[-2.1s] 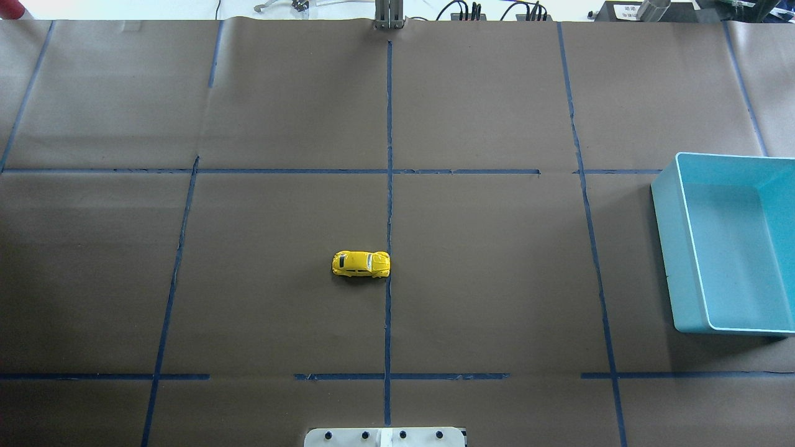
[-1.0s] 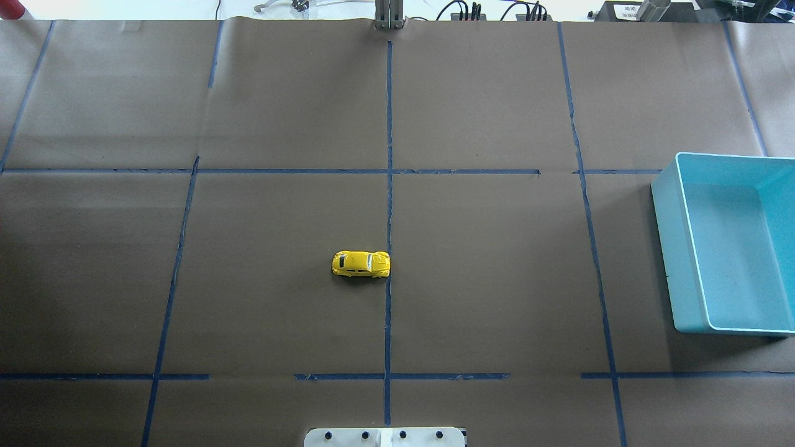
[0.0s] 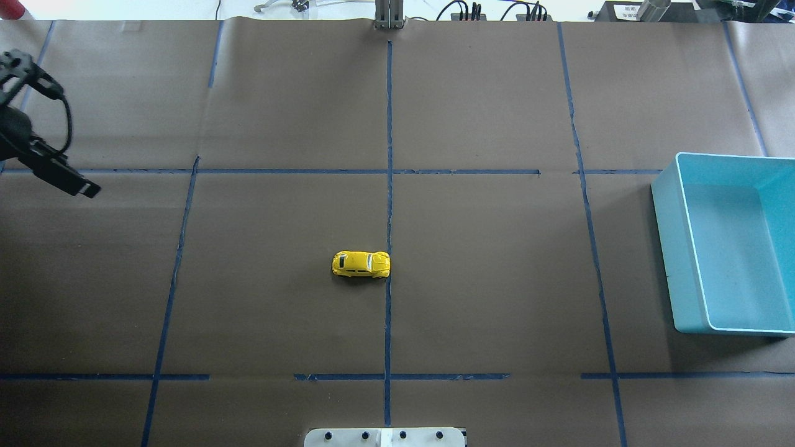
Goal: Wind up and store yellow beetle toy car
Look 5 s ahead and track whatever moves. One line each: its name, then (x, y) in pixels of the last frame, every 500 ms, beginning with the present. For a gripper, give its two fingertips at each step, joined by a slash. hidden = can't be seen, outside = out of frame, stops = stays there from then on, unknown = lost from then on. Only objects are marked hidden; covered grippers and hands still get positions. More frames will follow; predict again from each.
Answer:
robot's left gripper: (32, 161)/(65, 187) (172, 191)/(193, 226) (280, 212)/(299, 251) (340, 199)/(360, 239) (362, 199)/(363, 246) (371, 215)/(367, 262) (377, 227)/(375, 272) (376, 246)/(373, 290) (374, 248)/(370, 289) (372, 250)/(369, 278) (376, 252)/(374, 276)

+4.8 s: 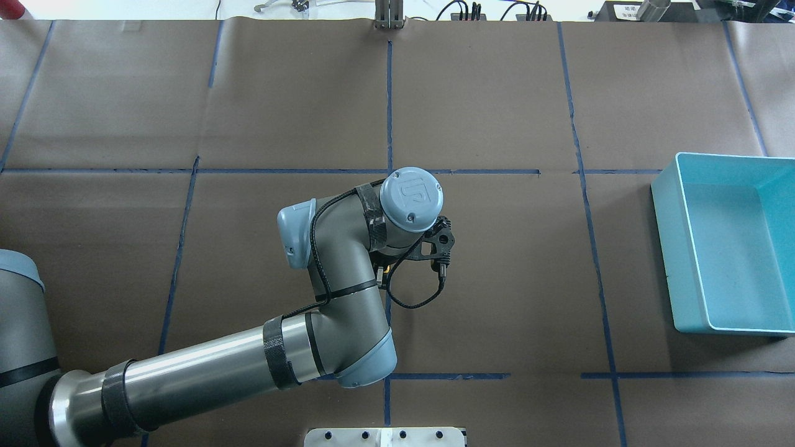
yellow beetle toy car: (361, 264) (381, 243) (393, 232) (396, 230) (392, 232) (386, 233) (378, 233) (368, 233) (358, 233) (347, 236) (333, 240)
robot's left gripper: (373, 253)/(371, 277) (386, 236)/(385, 260) (403, 218)/(403, 243) (405, 218)/(404, 241) (402, 219)/(402, 243) (397, 222)/(396, 245) (390, 221)/(389, 245) (379, 221)/(378, 245) (370, 223)/(369, 246) (357, 226)/(356, 249) (347, 229)/(345, 252)

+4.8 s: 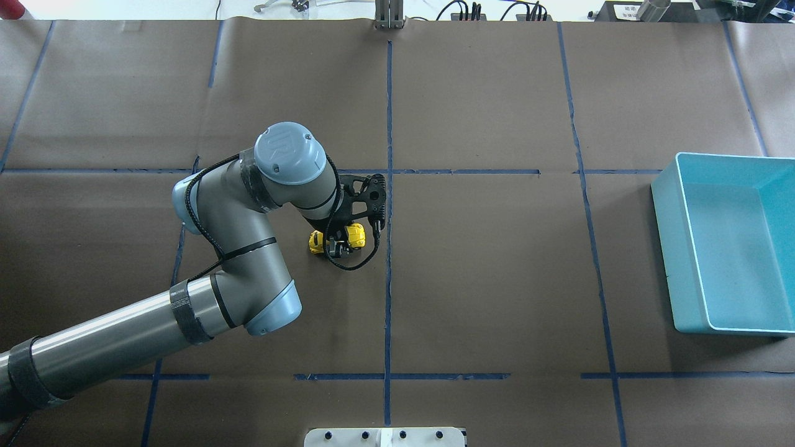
yellow beetle toy car: (337, 238) (324, 242) (312, 246) (300, 250) (298, 252) (330, 251) (448, 242) (576, 229) (629, 222) stops
robot's left gripper: (349, 228)/(348, 251) (339, 230)/(338, 253) (326, 235)/(324, 258) (314, 239)/(312, 263) (309, 243)/(306, 266) (309, 239)/(305, 270) (309, 232)/(303, 275) (292, 220)/(287, 263) (218, 181)/(221, 223) (130, 154)/(141, 192) (29, 159)/(48, 192)

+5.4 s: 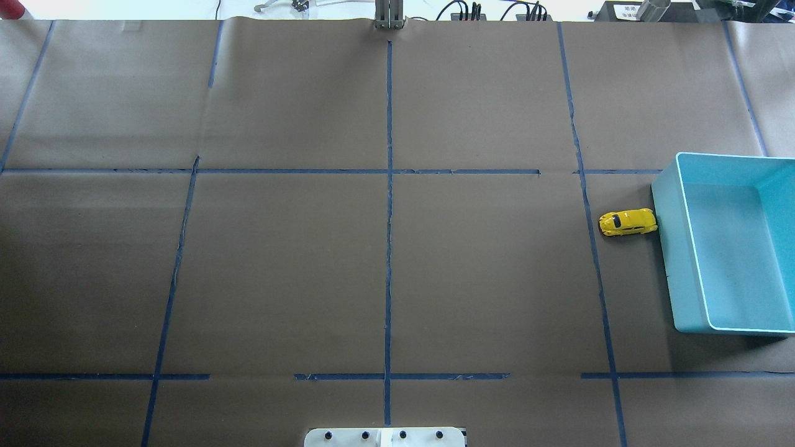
robot's right gripper: outside outside (712, 218)/(728, 176) (661, 237)/(661, 191) (639, 244)/(636, 200) (628, 253)/(624, 209) (626, 254)/(622, 210) (629, 252)/(625, 209) (624, 248)/(619, 205) (620, 246)/(616, 204) (617, 237)/(615, 216)

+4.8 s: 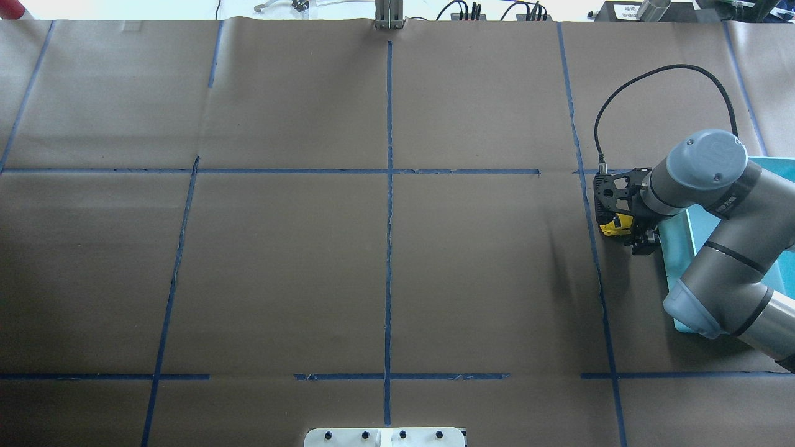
yellow beetle toy car: (627, 222) (627, 214) (637, 214) (690, 234) (709, 241) (722, 247) (736, 253) (736, 254) (731, 255) stops
robot's right gripper: (620, 244)/(616, 209) (619, 231)/(617, 209) (652, 235)/(650, 209) (727, 268)/(722, 241) (757, 285)/(751, 260) (747, 283)/(742, 260) (731, 272)/(727, 250) (727, 271)/(723, 249) (726, 273)/(722, 251) (722, 276)/(714, 240) (738, 280)/(729, 235)

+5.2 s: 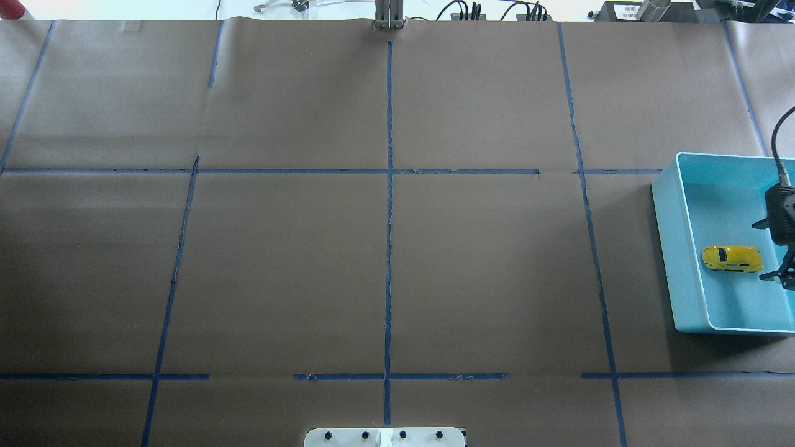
robot's right gripper: (758, 280)/(750, 233) outside outside outside outside outside outside stops

